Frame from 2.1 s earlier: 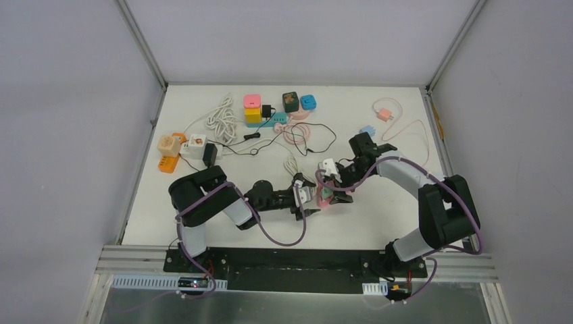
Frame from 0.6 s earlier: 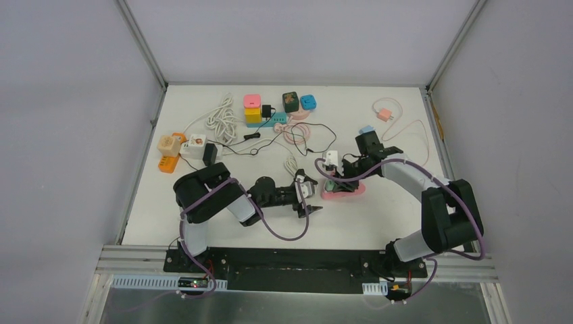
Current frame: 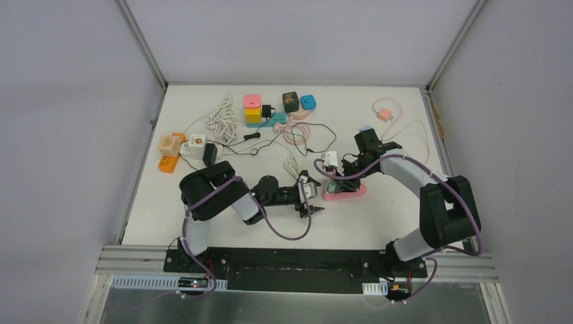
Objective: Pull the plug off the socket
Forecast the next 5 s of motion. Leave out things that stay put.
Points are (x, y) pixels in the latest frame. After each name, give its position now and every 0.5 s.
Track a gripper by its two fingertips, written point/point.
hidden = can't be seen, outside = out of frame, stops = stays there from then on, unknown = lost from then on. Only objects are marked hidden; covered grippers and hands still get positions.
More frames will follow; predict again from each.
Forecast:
robot's right gripper: (335, 191)/(335, 184) (335, 190)/(335, 184) (336, 191)/(335, 185) (337, 195)/(336, 188) (337, 197)/(335, 190) (336, 200)/(334, 193) (337, 200)/(334, 193) (337, 200)/(334, 194) (336, 200)/(334, 194) (338, 205)/(334, 194) (338, 207)/(334, 194)

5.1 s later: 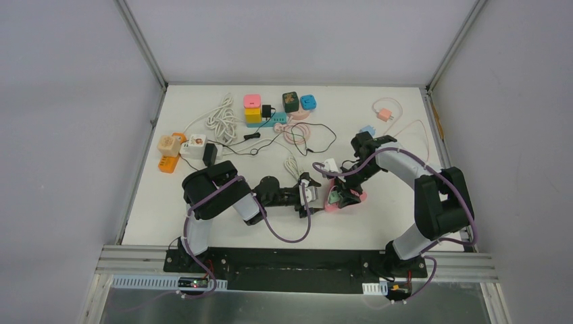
robot's left gripper: (324, 186)/(326, 208) (324, 186)/(326, 208) (324, 186)/(326, 208) (325, 187)/(328, 209) (330, 188)/(332, 209) (339, 189)/(341, 204) (341, 190)/(343, 202) (341, 193)/(342, 199) (341, 195)/(342, 201) (340, 192)/(341, 197) (339, 190)/(341, 196)
robot's right gripper: (339, 207)/(334, 193) (342, 207)/(337, 189) (347, 206)/(342, 184) (351, 206)/(347, 185) (353, 205)/(350, 185) (352, 202)/(350, 182) (350, 197)/(351, 180) (349, 187)/(356, 174) (348, 189)/(354, 182) (347, 190)/(352, 184) (347, 192)/(351, 187)

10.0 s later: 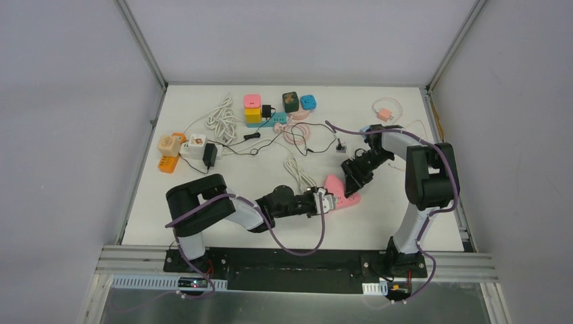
green plug adapter: (330, 200) (335, 197) (339, 202) (332, 197) (327, 192) (329, 188) (330, 184) (330, 185) (332, 188) (345, 181) (359, 171)
robot's left gripper: (338, 198)/(339, 204) (341, 196)/(343, 202) (347, 195)/(348, 201) (336, 195)/(338, 201) (331, 189)/(334, 194) (333, 181)/(335, 186) (335, 181)/(337, 186) (334, 181)/(337, 186) (330, 174)/(339, 192) (312, 166)/(324, 189) (313, 148)/(327, 173)
robot's right gripper: (346, 196)/(352, 191) (347, 196)/(352, 192) (344, 190)/(354, 181) (353, 178)/(363, 163) (349, 198)/(350, 176) (336, 203)/(333, 186) (332, 198)/(330, 188) (332, 197)/(331, 193) (334, 201)/(333, 195) (344, 195)/(343, 190) (359, 181)/(361, 176)

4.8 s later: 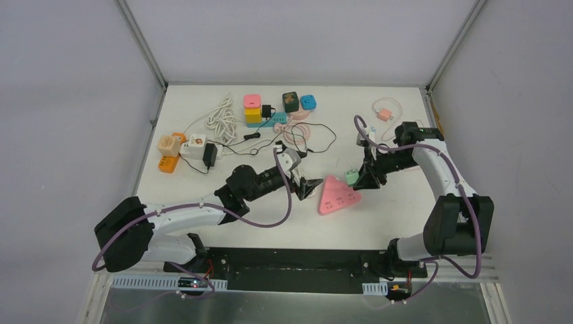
green plug adapter: (353, 177) (370, 158) (378, 156) (380, 156) (383, 155) (384, 147) (385, 142) stops
robot's left gripper: (309, 153)/(324, 178) (341, 136)/(349, 165) (360, 146)/(359, 178) (353, 151)/(353, 183) (351, 150)/(354, 180) (343, 138)/(352, 166) (297, 113)/(314, 133) (271, 105)/(291, 119) (263, 105)/(285, 117) stops
robot's right gripper: (354, 187)/(354, 182) (372, 168)/(375, 164) (379, 164)/(383, 160) (381, 166)/(386, 163) (383, 166)/(388, 165) (381, 155)/(387, 155) (373, 146)/(389, 145) (374, 149)/(393, 145) (371, 162)/(386, 151) (365, 173)/(376, 157) (362, 178)/(370, 159)

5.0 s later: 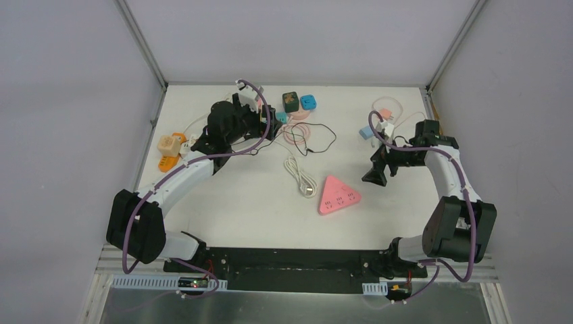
pink triangular power strip: (338, 195) (338, 195) (338, 195) (338, 195) (338, 196) (336, 197) (335, 199) (340, 196) (350, 187) (379, 174) (402, 165)
robot's right gripper: (362, 178)/(370, 160) (355, 186)/(360, 165) (347, 194)/(348, 171) (337, 193)/(341, 173) (336, 193)/(342, 180) (335, 193)/(339, 185) (337, 192)/(338, 189) (342, 189)/(343, 186) (354, 180)/(356, 176) (383, 165)/(387, 162) (410, 160)/(416, 161)

